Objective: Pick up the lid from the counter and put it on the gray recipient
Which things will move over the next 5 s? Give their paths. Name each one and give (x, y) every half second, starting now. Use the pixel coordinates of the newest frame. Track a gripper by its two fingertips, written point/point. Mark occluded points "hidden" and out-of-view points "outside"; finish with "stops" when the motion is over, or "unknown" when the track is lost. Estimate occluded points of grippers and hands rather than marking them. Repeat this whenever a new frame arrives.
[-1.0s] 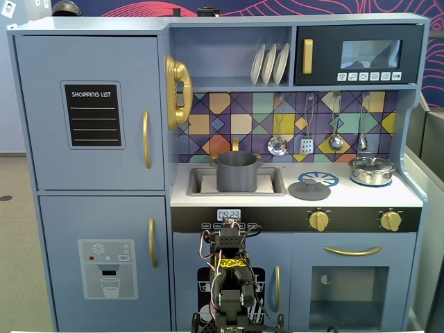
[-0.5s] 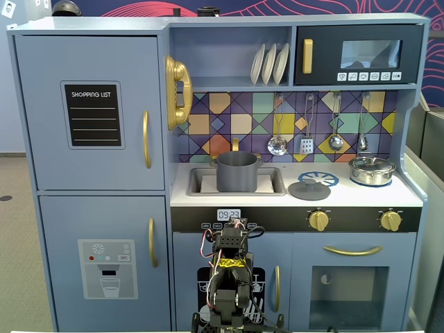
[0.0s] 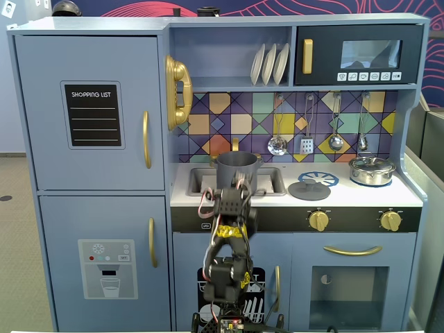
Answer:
gray pot lid: (309, 190) (309, 190) (309, 190) (309, 190) (309, 190) (311, 190) (305, 177) (281, 157) (250, 155) (237, 155) (237, 156)
black robot gripper: (239, 210)/(248, 212) (284, 178)/(302, 184) (296, 186)/(313, 190) (302, 183)/(320, 187) (305, 182)/(322, 185) (305, 182)/(319, 185) (300, 169)/(310, 171) (277, 148)/(286, 150) (246, 146)/(254, 147) (233, 147)/(241, 148) (232, 148)/(243, 149)

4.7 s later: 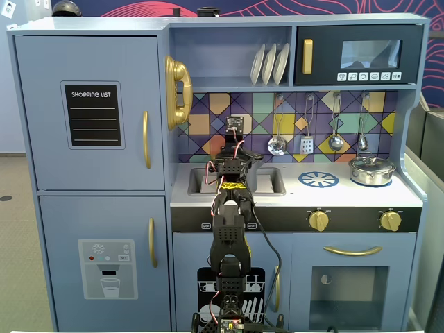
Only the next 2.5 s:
black robot gripper: (232, 148)/(241, 148) (232, 147)/(245, 149) (232, 147)/(248, 150) (232, 169)/(246, 171) (230, 206)/(241, 207) (229, 242)/(236, 242)

